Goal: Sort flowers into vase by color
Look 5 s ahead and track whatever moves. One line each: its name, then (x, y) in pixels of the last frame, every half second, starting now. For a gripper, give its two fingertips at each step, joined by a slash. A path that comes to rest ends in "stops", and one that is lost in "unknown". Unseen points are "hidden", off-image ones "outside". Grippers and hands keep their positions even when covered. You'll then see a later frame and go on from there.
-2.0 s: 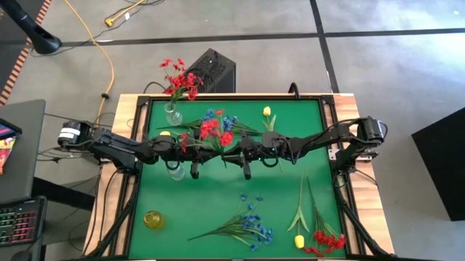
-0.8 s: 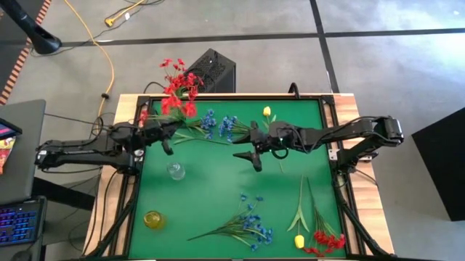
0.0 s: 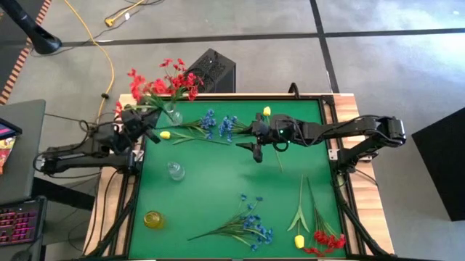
red flower bunch: (147, 94) (148, 90) (150, 85) (152, 82) (156, 81) (159, 84) (162, 88) (165, 92) (167, 95) stops
robot's left gripper: (162, 108)/(162, 108) (156, 102)/(156, 102) (158, 96)/(158, 96) (159, 93)/(159, 93) (163, 92)/(163, 92) (165, 98)/(165, 98) (165, 102)/(166, 102) (167, 107)/(171, 109) (163, 108)/(170, 113) (162, 110)/(168, 116) (174, 122)/(178, 129)

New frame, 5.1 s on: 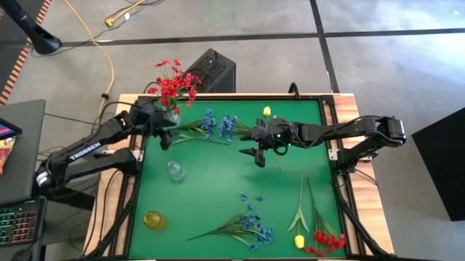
red flower bunch: (322, 230) (322, 230) (322, 230) (322, 230) (322, 230) (322, 230) (322, 230) (319, 222) (310, 193) (291, 142) (271, 123)
robot's left gripper: (177, 125)/(180, 133) (186, 143)/(184, 151) (187, 158)/(181, 166) (191, 180)/(185, 188) (196, 193)/(190, 202) (198, 191)/(193, 200) (202, 185)/(197, 193) (204, 180)/(199, 189) (204, 180)/(200, 188) (212, 165)/(210, 173) (213, 154)/(214, 156)
robot's right gripper: (239, 152)/(240, 140) (239, 152)/(240, 140) (239, 152)/(240, 141) (240, 164)/(240, 152) (268, 189)/(269, 178) (313, 201)/(322, 194) (312, 214)/(321, 208) (313, 212)/(317, 210) (299, 175)/(300, 174) (275, 134)/(275, 133) (257, 138)/(257, 138)

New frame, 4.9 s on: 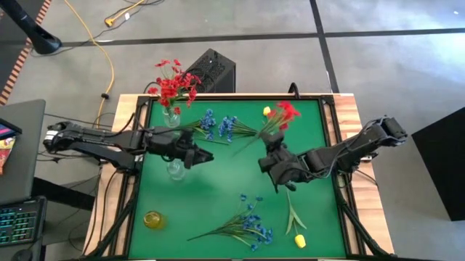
red flower bunch: (275, 123) (257, 123) (239, 123) (221, 124) (221, 122) (221, 121) (221, 118) (211, 95) (178, 82) (147, 68) (128, 57)
robot's left gripper: (213, 156)/(213, 159) (214, 151)/(214, 152) (212, 151)/(214, 153) (212, 149)/(214, 151) (213, 151)/(213, 151) (213, 150)/(213, 150) (214, 146)/(214, 146) (210, 128)/(210, 128) (182, 107)/(182, 107) (156, 89)/(156, 89) (137, 79)/(137, 79)
robot's right gripper: (261, 134)/(261, 134) (235, 147)/(234, 147) (220, 142)/(219, 142) (215, 141)/(215, 141) (215, 139)/(215, 139) (215, 140)/(214, 139) (218, 143)/(215, 138) (231, 138)/(231, 128) (258, 142)/(260, 130) stops

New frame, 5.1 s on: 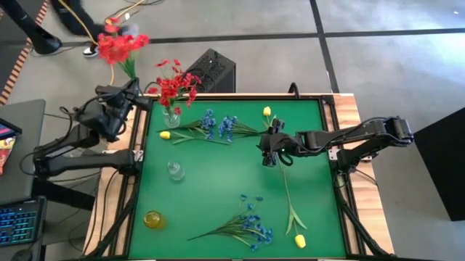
red flower bunch: (124, 55) (118, 44) (121, 40) (123, 45) (129, 58) (132, 68) (136, 76) (144, 80) (152, 85) (156, 88) (157, 90)
robot's left gripper: (138, 78)/(138, 78) (132, 67)/(132, 67) (137, 64)/(137, 64) (138, 67)/(138, 67) (145, 80)/(145, 80) (151, 86)/(151, 86) (155, 92)/(156, 92) (158, 95)/(158, 95) (162, 101)/(162, 101) (166, 106)/(166, 106) (164, 106)/(166, 107)
robot's right gripper: (256, 145)/(259, 134) (256, 148)/(259, 136) (255, 152)/(258, 141) (255, 157)/(258, 145) stops

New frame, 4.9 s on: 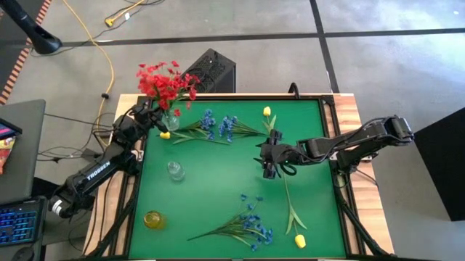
robot's left gripper: (164, 106)/(165, 106) (162, 103)/(167, 106) (164, 107)/(168, 110) (161, 107)/(166, 109) (156, 115)/(162, 117) (159, 126)/(163, 128) (159, 136)/(159, 140) (160, 135)/(159, 140) (175, 148)/(172, 154) (179, 154)/(177, 162) (180, 153)/(177, 161)
robot's right gripper: (254, 159)/(256, 147) (254, 159)/(256, 147) (254, 158)/(256, 146) (254, 155)/(256, 143) (254, 154)/(256, 142) (254, 153)/(257, 141) (254, 155)/(257, 144) (253, 157)/(257, 146) (255, 154)/(259, 143) (258, 142)/(262, 132) (261, 136)/(264, 126)

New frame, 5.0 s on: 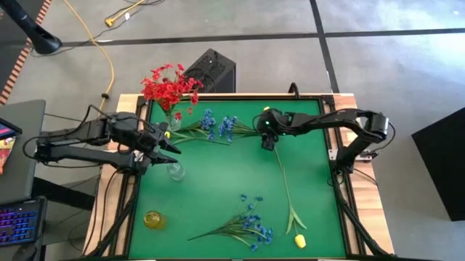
blue flower bunch: (242, 130) (242, 130) (241, 118) (233, 124) (225, 144) (236, 150) (220, 140) (210, 135) stops
robot's left gripper: (180, 153)/(177, 161) (180, 153)/(177, 160) (180, 153)/(177, 160) (177, 163)/(172, 170) (179, 162)/(175, 170) (201, 166)/(198, 175) (216, 153)/(216, 162) (215, 155)/(215, 164) (210, 147)/(210, 156) (218, 148)/(218, 157) (223, 148)/(223, 157)
robot's right gripper: (261, 136)/(264, 126) (261, 139)/(263, 131) (261, 127)/(261, 125) (254, 132)/(254, 131) (240, 154)/(240, 153) (231, 161)/(231, 160) (216, 155)/(216, 154) (216, 153)/(216, 152) (217, 157)/(217, 156) (217, 157)/(217, 155) (217, 153)/(217, 152)

